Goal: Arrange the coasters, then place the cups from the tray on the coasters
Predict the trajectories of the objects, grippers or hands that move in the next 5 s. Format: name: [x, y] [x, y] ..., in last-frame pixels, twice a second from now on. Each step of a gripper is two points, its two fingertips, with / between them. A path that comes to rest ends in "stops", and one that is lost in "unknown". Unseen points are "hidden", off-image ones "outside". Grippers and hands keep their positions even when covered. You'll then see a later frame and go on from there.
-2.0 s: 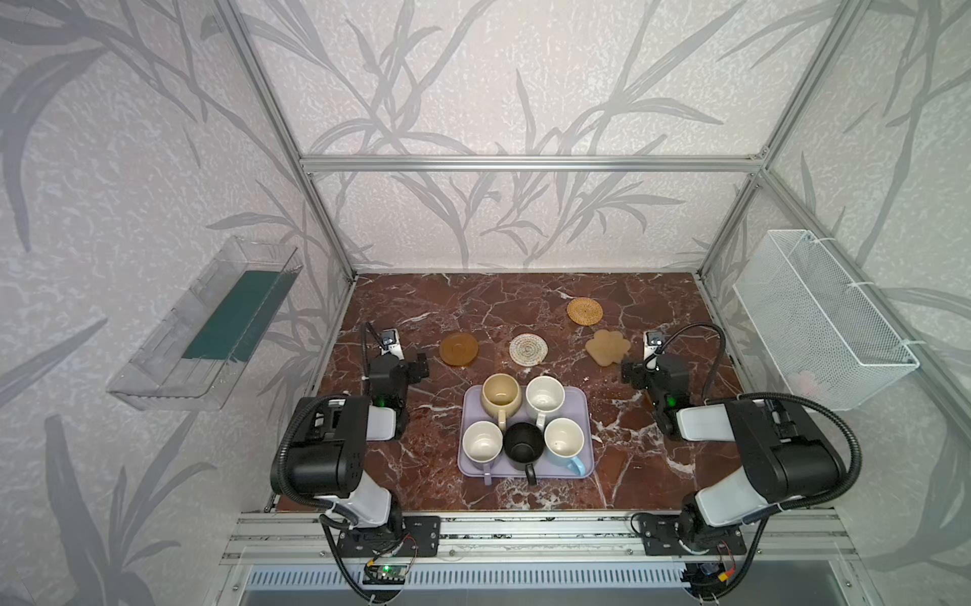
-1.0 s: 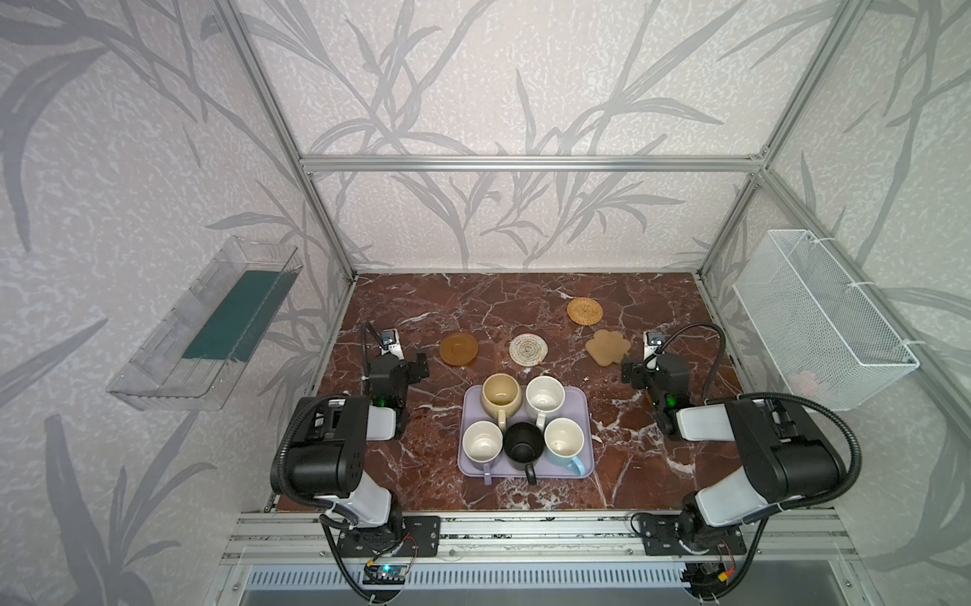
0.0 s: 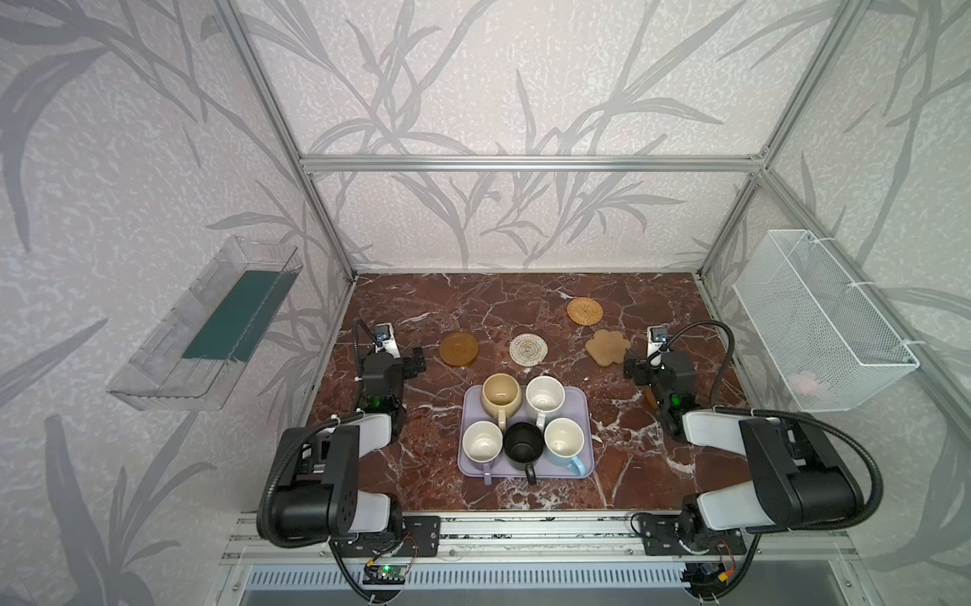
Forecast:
robot's left gripper: [377, 347]/[415, 342] [366, 342]/[402, 326] [404, 334]/[433, 315] [435, 339]/[464, 329] [434, 354]/[459, 347] [436, 357]/[455, 351] [431, 350]/[449, 345] [431, 347]/[448, 342] [425, 347]/[449, 340] [444, 317]/[480, 309] [492, 336]/[523, 335]
robot's right gripper: [628, 351]/[666, 348] [633, 337]/[672, 339] [590, 338]/[623, 335] [556, 335]/[589, 330] [541, 342]/[571, 336] [539, 341]/[569, 337] [539, 342]/[570, 338] [539, 343]/[570, 339] [540, 345]/[570, 341] [543, 346]/[574, 343] [563, 334]/[595, 334]

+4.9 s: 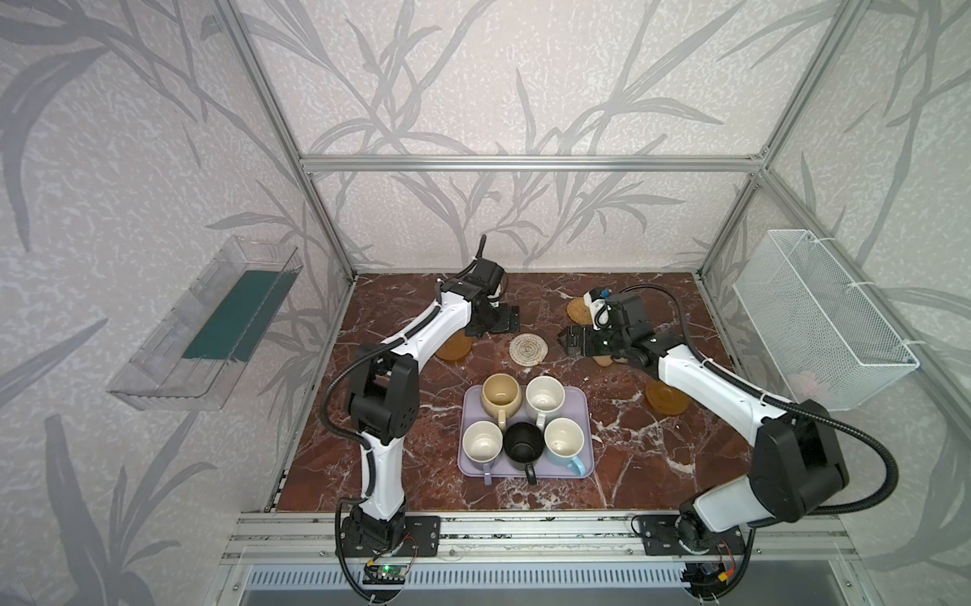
pale patterned woven coaster: [528, 350] [528, 350] [525, 350] [501, 344] stops
robot's left gripper: [484, 329]/[517, 327] [502, 345]/[527, 346] [497, 347]/[516, 349] [477, 343]/[493, 344] [472, 344]/[488, 344] [472, 346]/[488, 346] [465, 325]/[499, 322] [462, 319]/[498, 309] [483, 320]/[515, 309] [497, 319]/[528, 307] [504, 323]/[535, 312]
robot's right gripper: [558, 338]/[590, 336] [563, 336]/[594, 335] [561, 337]/[592, 337] [560, 338]/[591, 338] [560, 339]/[591, 339] [560, 339]/[590, 339] [560, 338]/[591, 339] [564, 320]/[596, 320] [566, 307]/[595, 310] [568, 306]/[590, 310] [566, 305]/[584, 309]

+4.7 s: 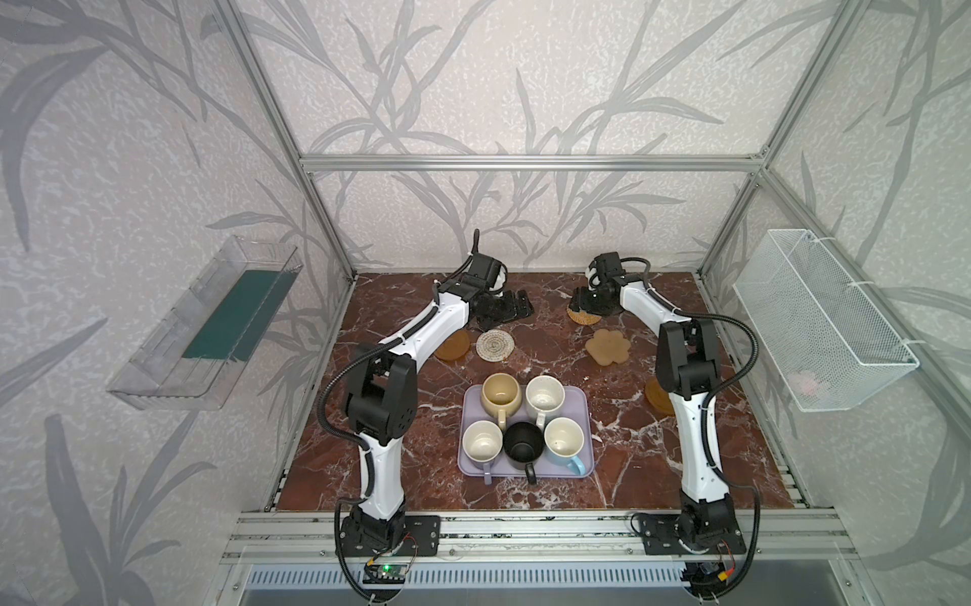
round tan rattan coaster: [584, 311] [583, 314] [571, 321] [551, 334] [541, 345] stops
robot's left gripper: [502, 321]/[533, 310] [505, 323]/[536, 312] [503, 333]/[534, 321] [489, 332]/[521, 320] [486, 340]/[518, 328] [486, 340]/[518, 327] [486, 336]/[518, 323] [490, 322]/[521, 309] [498, 333]/[530, 320] [513, 340]/[544, 327] [527, 330]/[558, 318]
robot's right gripper: [569, 305]/[588, 309] [566, 308]/[584, 311] [554, 317]/[570, 319] [529, 336]/[544, 334] [525, 346]/[539, 344] [522, 346]/[537, 344] [524, 340]/[541, 338] [539, 330]/[573, 326] [571, 346]/[606, 349] [602, 340]/[636, 349] [602, 337]/[635, 344]

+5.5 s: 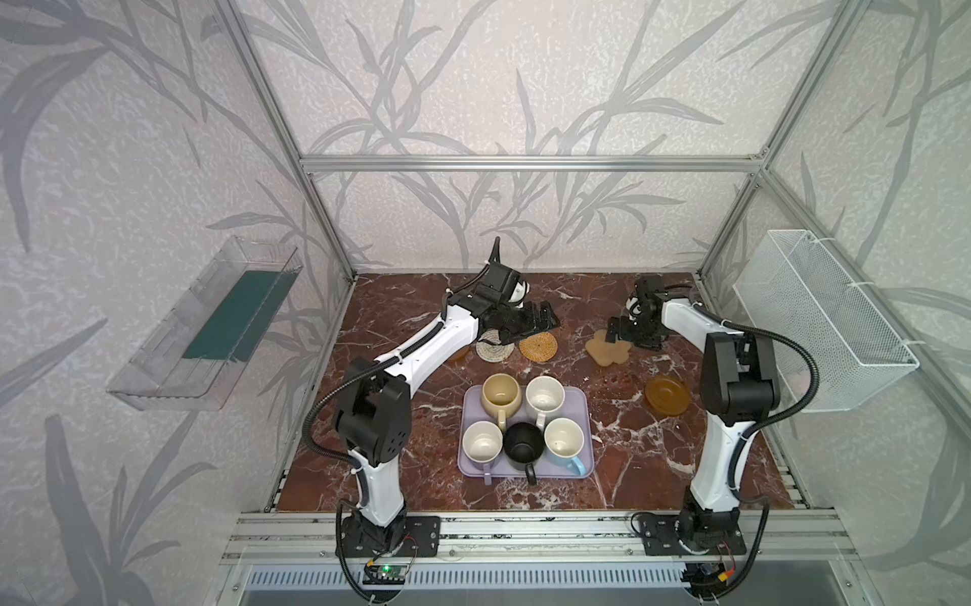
paw-shaped cork coaster: [608, 347] [605, 348] [598, 353] [593, 356] [586, 353] stops
robot's left gripper: [528, 335]/[560, 324] [530, 332]/[561, 320] [528, 335]/[559, 324] [526, 340]/[557, 328] [524, 343]/[554, 331] [524, 343]/[554, 331] [522, 337]/[553, 325] [539, 345]/[573, 338] [562, 373]/[599, 373] [579, 379]/[617, 381] [583, 381]/[620, 382]
robot's right gripper: [605, 340]/[637, 346] [602, 340]/[629, 345] [586, 339]/[610, 338] [580, 341]/[602, 338] [574, 338]/[596, 334] [571, 335]/[597, 331] [580, 321]/[614, 316] [608, 354]/[646, 355] [631, 381]/[670, 389] [641, 392]/[667, 398] [643, 393]/[663, 398]

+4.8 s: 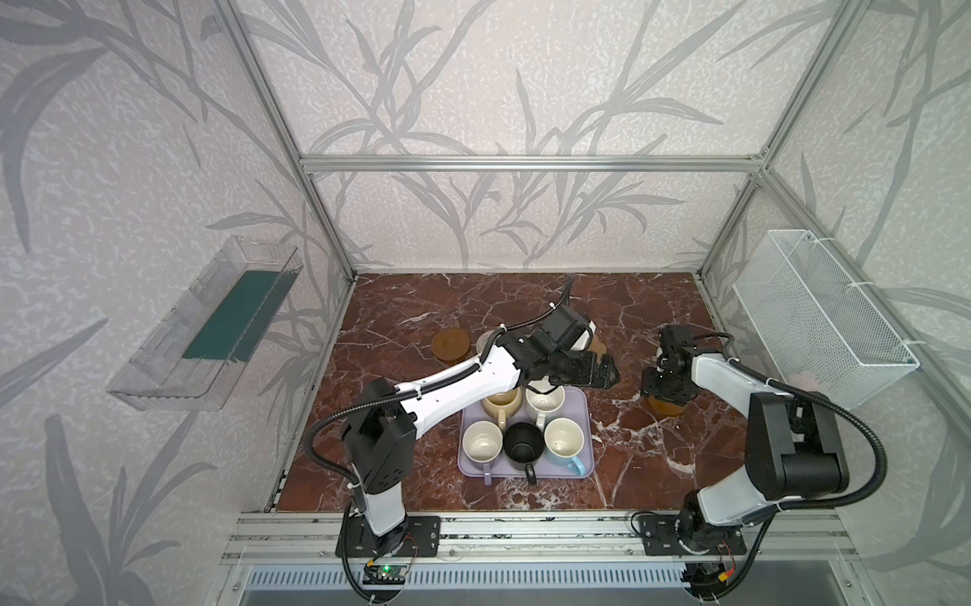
round brown wooden coaster: [666, 395] [666, 395] [662, 389] [652, 375] [643, 366] [634, 356] [633, 353] [633, 353] [633, 353] hidden [633, 353]
robot's left gripper: [582, 378]/[620, 380] [583, 381]/[620, 383] [582, 373]/[619, 376] [573, 363]/[611, 365] [565, 365]/[602, 366] [561, 367]/[598, 367] [559, 364]/[596, 363] [545, 357]/[582, 354] [508, 357]/[547, 354] [478, 397]/[513, 396] [483, 410]/[506, 409]
robot's right gripper: [642, 392]/[665, 398] [643, 392]/[662, 396] [640, 383]/[656, 386] [625, 366]/[640, 369] [615, 357]/[630, 358] [612, 352]/[625, 354] [609, 351]/[625, 353] [606, 347]/[632, 349] [606, 330]/[643, 331] [551, 388]/[584, 377] [534, 406]/[568, 393]

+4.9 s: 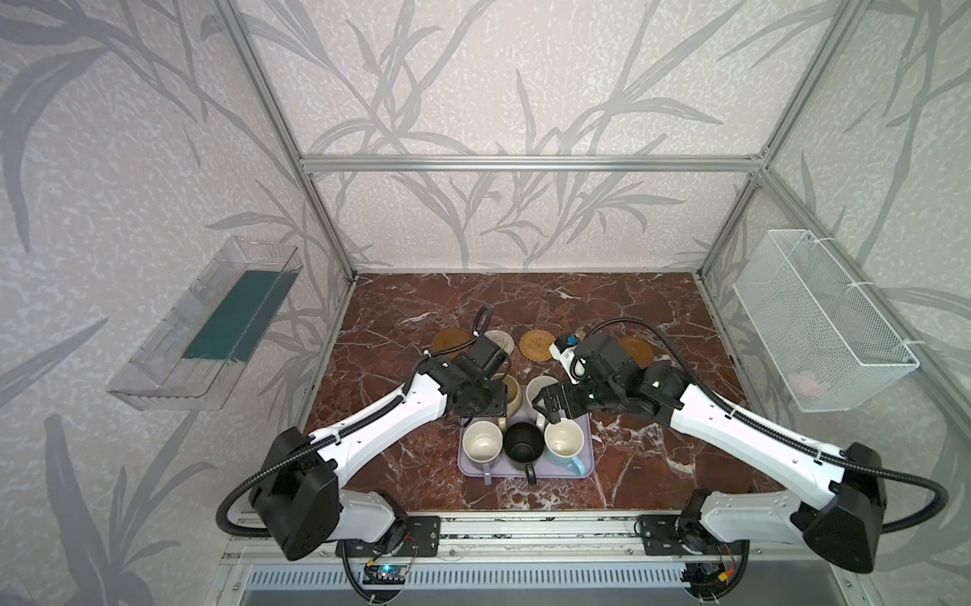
beige ceramic mug: [501, 397] [501, 397] [502, 395] [504, 394] [504, 393] [504, 391] [505, 383] [502, 365] [481, 344] [458, 328] [449, 328]
robot's left gripper: [482, 408]/[506, 408] [487, 415]/[506, 415] [490, 418]/[507, 419] [495, 418]/[507, 419] [497, 419]/[506, 419] [498, 418]/[505, 419] [497, 412]/[503, 413] [490, 398]/[497, 399] [471, 378]/[478, 378] [450, 356]/[457, 356] [446, 344]/[452, 344]
robot's right gripper: [534, 405]/[567, 392] [537, 406]/[571, 394] [542, 406]/[577, 395] [546, 401]/[582, 389] [548, 401]/[584, 389] [549, 400]/[585, 389] [538, 402]/[570, 388] [528, 398]/[557, 384] [509, 381]/[538, 368] [482, 355]/[515, 345] [482, 341]/[513, 336]

